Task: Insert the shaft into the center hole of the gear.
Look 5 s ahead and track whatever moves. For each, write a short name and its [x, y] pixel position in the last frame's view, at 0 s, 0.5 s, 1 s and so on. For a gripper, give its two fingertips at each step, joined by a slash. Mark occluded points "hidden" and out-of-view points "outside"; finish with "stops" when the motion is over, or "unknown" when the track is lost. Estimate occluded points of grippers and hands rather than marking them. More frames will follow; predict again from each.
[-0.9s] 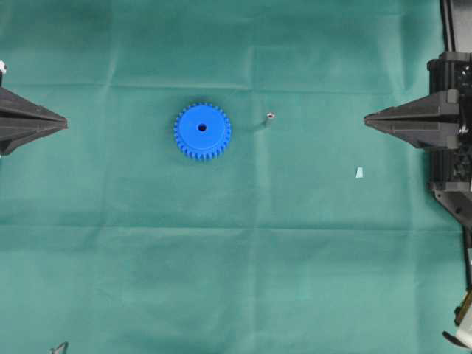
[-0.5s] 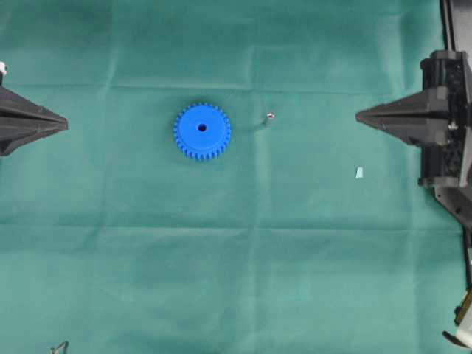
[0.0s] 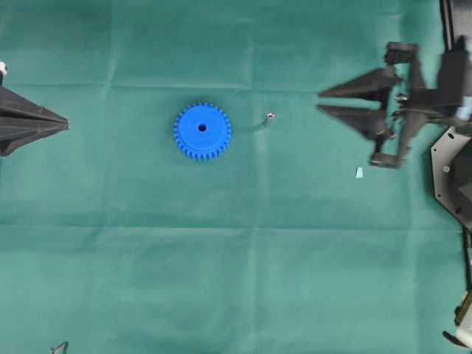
small metal shaft: [268, 119] [268, 119] [268, 119] [268, 119] [268, 118] [256, 111] [237, 113] [218, 117] [203, 119] [196, 119] [198, 120]
right gripper: [319, 94]/[316, 106] [282, 96]/[275, 125] [273, 99]/[264, 128] [269, 108]/[266, 121] [268, 109]/[266, 118] [256, 103]/[254, 112] [237, 104]/[236, 114] [217, 109]/[215, 118] [201, 111]/[200, 121] [193, 110]/[193, 120] [196, 112]/[195, 122]

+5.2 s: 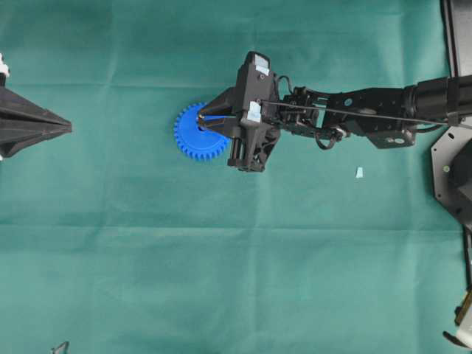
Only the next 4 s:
right gripper: [198, 113]/[197, 122] [196, 112]/[195, 122] [198, 115]/[196, 125] [200, 119]/[198, 128] [214, 102]/[210, 124] [228, 85]/[222, 120] [257, 74]/[250, 117] [306, 72]/[300, 115] [307, 73]/[300, 115]

